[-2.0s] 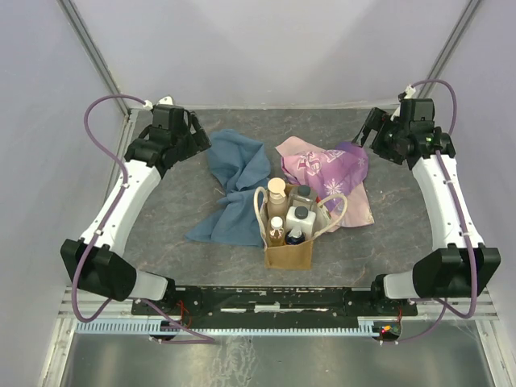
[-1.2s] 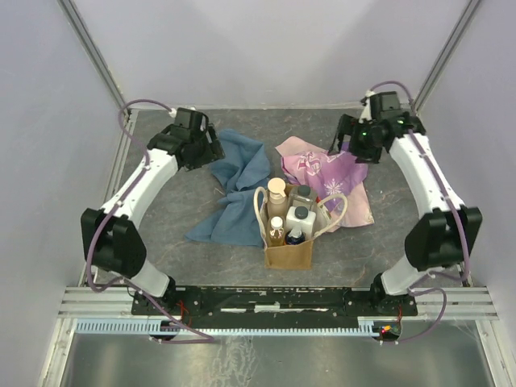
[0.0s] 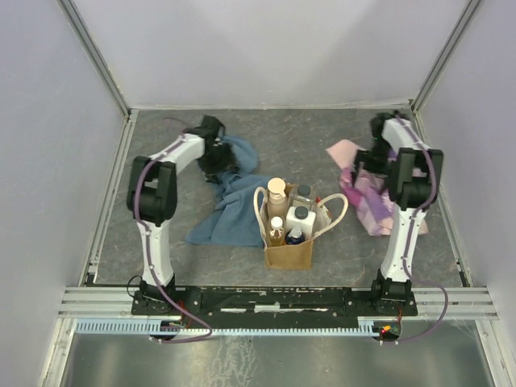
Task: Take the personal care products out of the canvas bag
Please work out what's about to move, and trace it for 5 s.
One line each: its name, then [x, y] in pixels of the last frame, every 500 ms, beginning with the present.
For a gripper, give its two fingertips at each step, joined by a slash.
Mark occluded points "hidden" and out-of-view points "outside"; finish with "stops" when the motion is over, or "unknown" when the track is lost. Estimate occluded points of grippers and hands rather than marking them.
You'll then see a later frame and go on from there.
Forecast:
blue cloth: [231, 198] [173, 207] [173, 207] [173, 207] [171, 206] [169, 203] [169, 201] [154, 180] [136, 174] [139, 182] [139, 182]
pink and purple patterned cloth: [378, 188] [421, 202] stops
robot's left gripper: [219, 183]/[237, 174] [157, 166]/[175, 152] [198, 220]/[217, 208] [199, 241]/[220, 230] [181, 196]/[197, 183] [183, 198]/[202, 186] [194, 240]/[218, 228] [171, 205]/[189, 189] [128, 190]/[142, 173] [128, 177]/[142, 156] [226, 184]/[251, 175]
robot's right gripper: [355, 187]/[380, 194] [391, 163]/[419, 171] [363, 174]/[392, 181] [362, 174]/[391, 182] [363, 171]/[392, 180] [361, 175]/[390, 184] [355, 179]/[383, 188] [353, 179]/[382, 188] [350, 186]/[378, 194] [347, 180]/[375, 188] [296, 176]/[322, 171]

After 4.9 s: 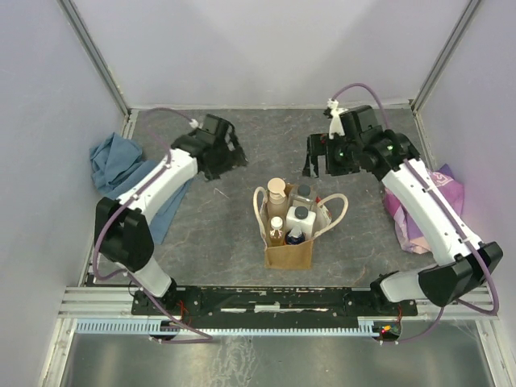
clear square bottle with dark cap: [302, 206] [302, 206] [302, 206] [302, 206] [302, 206] [307, 205] [311, 205] [312, 205] [311, 190] [316, 167] [331, 171]
robot's left gripper: [218, 175]/[242, 164] [225, 198]/[251, 191] [221, 208]/[247, 200] [217, 215]/[243, 207] [216, 218]/[242, 210] [217, 220]/[243, 212] [217, 220]/[243, 213] [219, 197]/[243, 189] [219, 199]/[243, 191] [215, 199]/[240, 190] [233, 172]/[259, 166]
robot's right gripper: [304, 172]/[331, 169] [266, 194]/[290, 182] [284, 195]/[310, 183] [290, 205]/[311, 194] [283, 211]/[302, 200] [290, 203]/[305, 196] [300, 202]/[315, 196] [303, 205]/[315, 200] [304, 188]/[318, 183] [315, 148]/[331, 144] [327, 150]/[343, 149]

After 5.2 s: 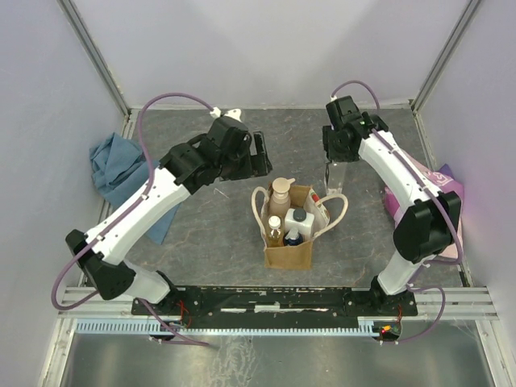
beige pump bottle: [280, 202] [280, 202] [280, 202] [280, 202] [281, 200] [282, 189] [275, 178] [253, 163] [230, 167] [219, 172] [215, 178]
robot's left gripper: [243, 172]/[271, 168] [264, 187]/[292, 190] [265, 189]/[290, 192] [273, 190]/[289, 193] [276, 183]/[292, 186] [277, 165]/[295, 169] [269, 150]/[287, 153] [239, 128]/[259, 129] [222, 138]/[240, 138] [207, 155]/[224, 153] [205, 158]/[221, 155]
robot's right gripper: [330, 161]/[345, 160] [335, 163]/[354, 164] [335, 162]/[360, 164] [339, 162]/[364, 164] [341, 161]/[367, 164] [342, 162]/[368, 165] [342, 164]/[368, 166] [342, 164]/[368, 167] [347, 162]/[376, 166] [332, 156]/[360, 159] [292, 210]/[316, 200]

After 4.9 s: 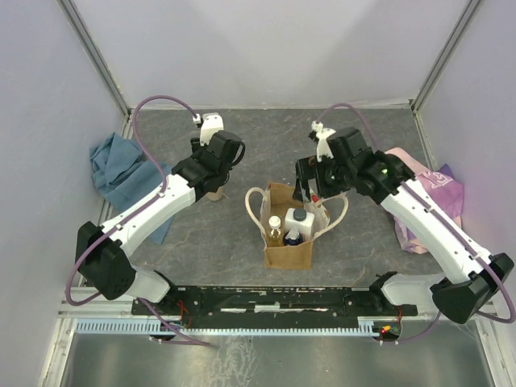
tan canvas bag: [291, 227] [291, 227] [291, 227] [289, 228] [288, 229] [285, 229] [278, 231] stops
white bottle with dark cap: [298, 226] [298, 226] [298, 226] [296, 225] [294, 223] [291, 224] [287, 228] [287, 215] [298, 170] [304, 163] [309, 163]
yellowish bottle with white cap: [275, 234] [276, 234] [275, 234] [271, 234] [269, 235] [267, 236] stops
orange bottle with dark blue top: [293, 241] [293, 242] [293, 244] [293, 244] [293, 244] [289, 245] [279, 248] stops
robot's left gripper: [204, 159]/[220, 156] [202, 158]/[228, 153] [212, 142]/[240, 136] [236, 175]/[259, 171] [260, 200]/[262, 199] [255, 197]/[256, 196] stops
robot's right gripper: [294, 196]/[320, 188] [292, 229]/[314, 215] [290, 221]/[307, 209] [288, 220]/[302, 208] [286, 218]/[300, 206] [282, 228]/[295, 214] [275, 230]/[283, 221] [277, 212]/[285, 201] [291, 159]/[305, 151] [298, 154]/[312, 150] [301, 156]/[315, 153]

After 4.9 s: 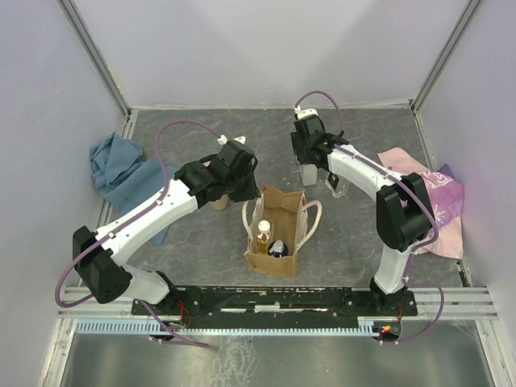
yellowish bottle with white cap: [263, 238] [263, 238] [263, 238] [263, 238] [263, 239] [263, 239] [263, 239] [270, 216] [258, 186] [232, 152] [231, 161]
robot's left gripper: [258, 195]/[258, 195] [247, 183]/[264, 180] [267, 180]/[285, 181] [266, 215]/[283, 218] [263, 221]/[280, 224] [256, 234]/[276, 237] [257, 236]/[274, 239] [263, 202]/[282, 204] [249, 170]/[269, 173] [215, 128]/[233, 124] [223, 155]/[238, 152]
robot's right gripper: [301, 157]/[315, 154] [301, 143]/[328, 138] [290, 168]/[317, 160] [312, 207]/[316, 206] [317, 209]/[319, 209] [319, 211]/[321, 211] [320, 213]/[321, 212] [320, 213]/[321, 213] [319, 214]/[321, 214] [317, 215]/[318, 215] [313, 210]/[314, 210]

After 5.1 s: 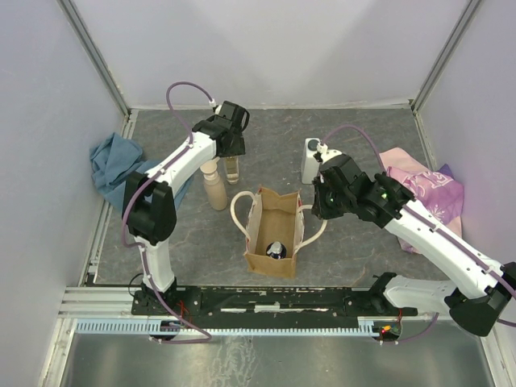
orange bottle with dark blue top: [276, 252] [276, 252] [276, 252] [276, 253] [277, 256] [294, 235] [317, 178] [332, 174] [325, 185] [320, 190] [319, 190]
robot's left gripper: [224, 154]/[239, 152] [222, 153]/[240, 150] [239, 140]/[259, 138] [247, 183]/[266, 183] [247, 190]/[267, 190] [251, 174]/[270, 172] [251, 199]/[270, 198] [250, 201]/[269, 201] [249, 203]/[268, 203] stops
robot's right gripper: [313, 211]/[314, 211] [310, 203]/[326, 199] [270, 223]/[285, 212] [261, 258]/[280, 244] [265, 261]/[280, 251] [277, 244]/[292, 230] [311, 154]/[332, 147] [322, 152]/[342, 148] [316, 171]/[333, 168] [314, 173]/[321, 171] [315, 158]/[332, 155]

